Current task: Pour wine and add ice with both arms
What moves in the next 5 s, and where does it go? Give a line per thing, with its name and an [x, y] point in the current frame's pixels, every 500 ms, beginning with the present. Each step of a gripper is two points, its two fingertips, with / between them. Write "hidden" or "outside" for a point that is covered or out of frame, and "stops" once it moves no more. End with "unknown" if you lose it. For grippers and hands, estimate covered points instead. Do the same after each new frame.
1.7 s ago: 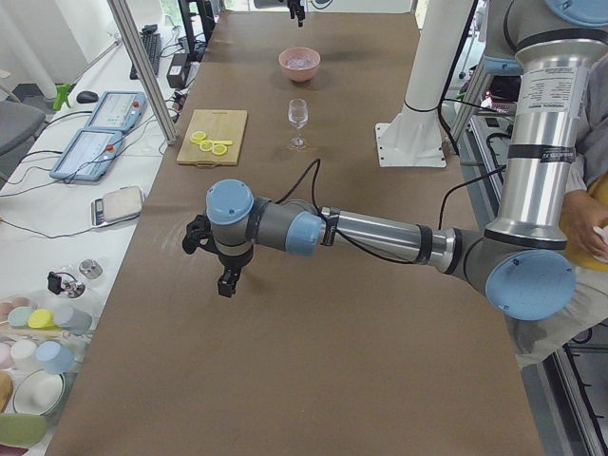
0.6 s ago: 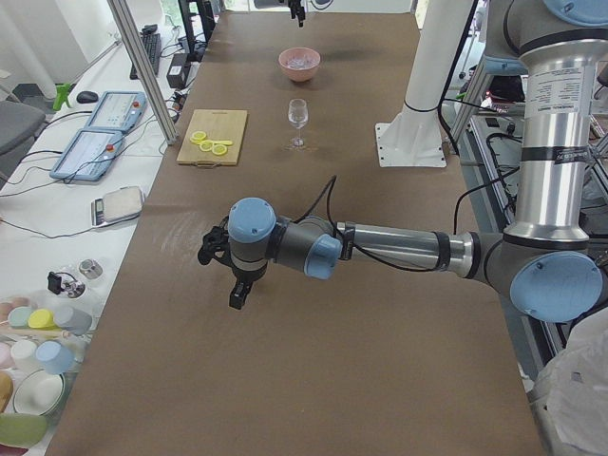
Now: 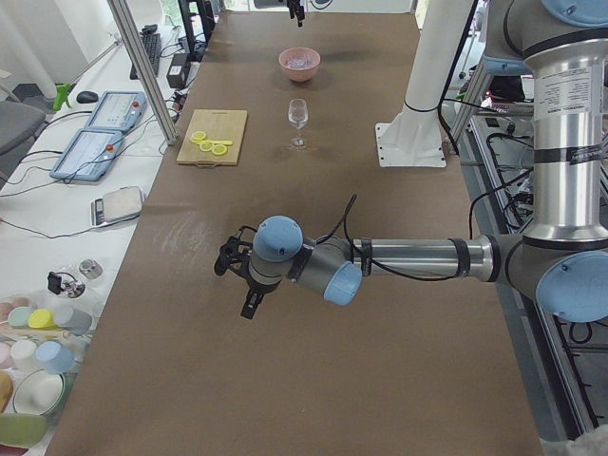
robot's left gripper: [249, 310]/[263, 279] [247, 305]/[260, 274] [232, 291]/[249, 263] [221, 303]/[237, 275] [223, 288]/[239, 262] [228, 278]/[244, 255] [233, 268]/[249, 247] [233, 268]/[248, 248] [231, 264]/[245, 243] [230, 265]/[242, 243] [230, 260]/[241, 239]
robot's right gripper: [300, 29]/[293, 22] [297, 30]/[291, 22] [293, 37]/[289, 28] [292, 38]/[288, 29] stops

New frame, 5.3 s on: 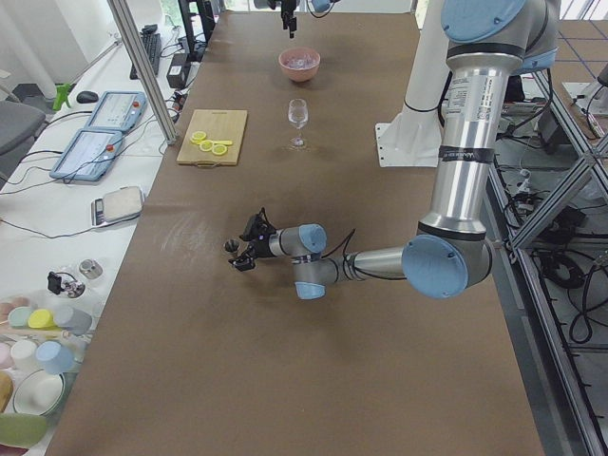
steel jigger: [234, 256] [234, 256] [234, 255] [233, 249] [232, 238] [233, 219] [234, 200] [240, 179] [250, 155] [260, 132] [266, 124]
robot's left gripper: [230, 261]/[240, 239] [231, 263]/[240, 242] [232, 261]/[237, 249] [231, 253]/[233, 248] [231, 242]/[233, 237] [229, 228]/[232, 223] [228, 206]/[232, 202] [238, 184]/[242, 181] [245, 160]/[249, 158] [257, 136]/[261, 134] [259, 125]/[264, 125]

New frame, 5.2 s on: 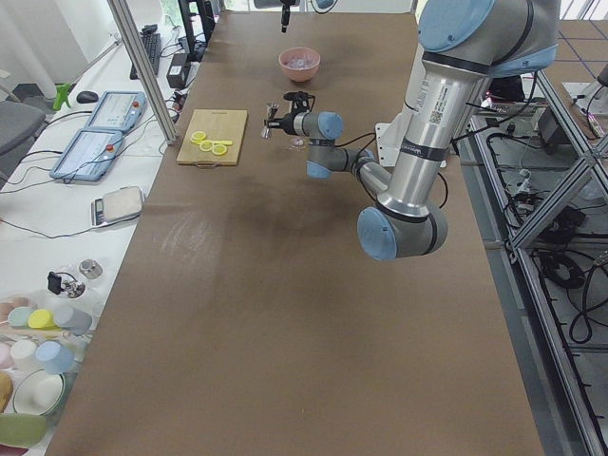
steel jigger: [269, 121] [272, 114] [275, 108] [276, 104] [274, 103] [272, 102] [272, 100] [273, 96] [269, 108] [264, 126] [253, 154]
robot's left gripper: [264, 123]/[269, 123] [273, 115]/[277, 115] [274, 109]/[278, 111] [271, 103]/[275, 106] [269, 102]/[272, 106] [268, 101]/[270, 105] [267, 97]/[270, 102] [270, 95]/[272, 99] [270, 104]/[274, 106] [261, 126]/[265, 126] [252, 158]/[256, 155]

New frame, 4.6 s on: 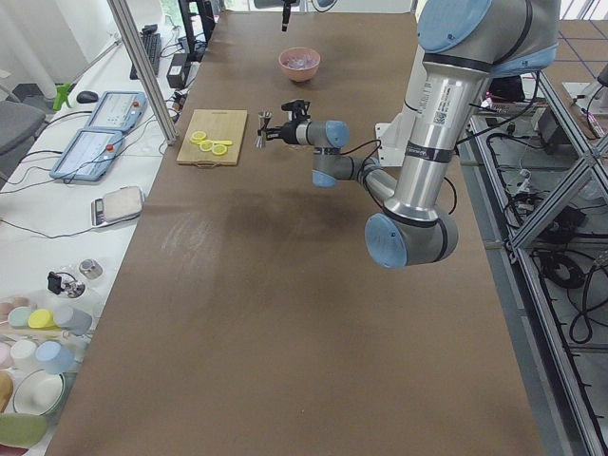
steel jigger: [262, 130] [250, 162] [232, 197] [215, 217] [199, 232] [188, 244] [194, 246] [199, 248] [203, 249] stops
robot's left gripper: [258, 134]/[262, 133] [248, 168]/[252, 164] [231, 205]/[234, 201] [212, 233]/[214, 228] [195, 247]/[197, 241] [188, 251]/[189, 246] [196, 253]/[197, 247] [200, 254]/[201, 248] [201, 254]/[204, 243] [214, 265]/[221, 242] [232, 270]/[238, 246]
robot's right gripper: [284, 34]/[284, 27] [284, 35]/[284, 28] [286, 40]/[284, 33] [286, 47]/[283, 40] [286, 49]/[283, 42] stops

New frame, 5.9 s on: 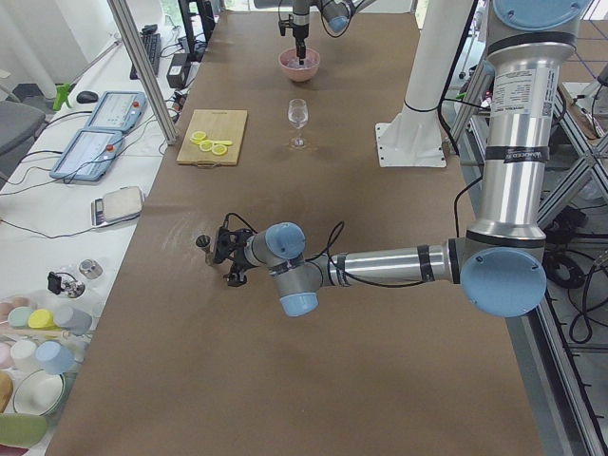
clear ice cube: [302, 64] [303, 64] [302, 66] [301, 75] [299, 84] [298, 92] [301, 97] [300, 107] [299, 117] stops
robot's left gripper: [226, 277]/[231, 247] [225, 275]/[230, 246] [224, 273]/[229, 244] [224, 274]/[229, 244] [215, 287]/[222, 257] [208, 290]/[216, 260] [208, 289]/[216, 259] [208, 289]/[216, 259] [203, 278]/[209, 248] [205, 275]/[215, 247] [241, 315]/[250, 283]
robot's right gripper: [300, 67]/[298, 59] [302, 67]/[300, 62] [301, 65]/[301, 62] [288, 55]/[288, 53] [288, 72]/[289, 70] [301, 100]/[301, 98] [303, 103]/[303, 100] [300, 104]/[302, 96] [290, 79]/[291, 72] [278, 49]/[276, 40] [277, 29]/[274, 18]

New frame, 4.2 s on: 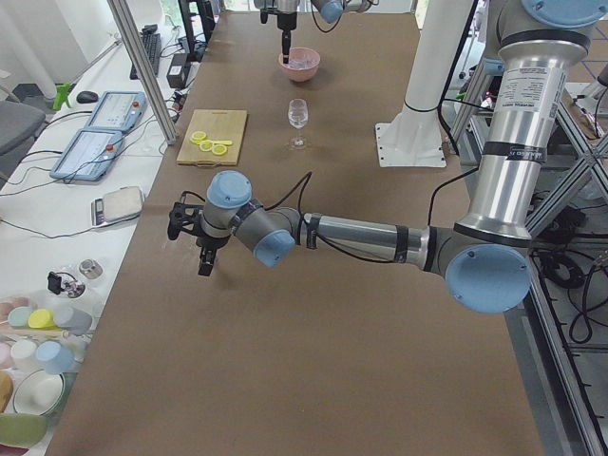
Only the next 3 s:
robot's left gripper: [202, 271]/[208, 242] [215, 289]/[227, 259] [253, 325]/[261, 292] [259, 326]/[267, 292] [254, 316]/[264, 283] stops
robot's right gripper: [285, 65]/[285, 58] [275, 40]/[272, 30] [281, 24]/[278, 14] [283, 23]/[281, 13] stops

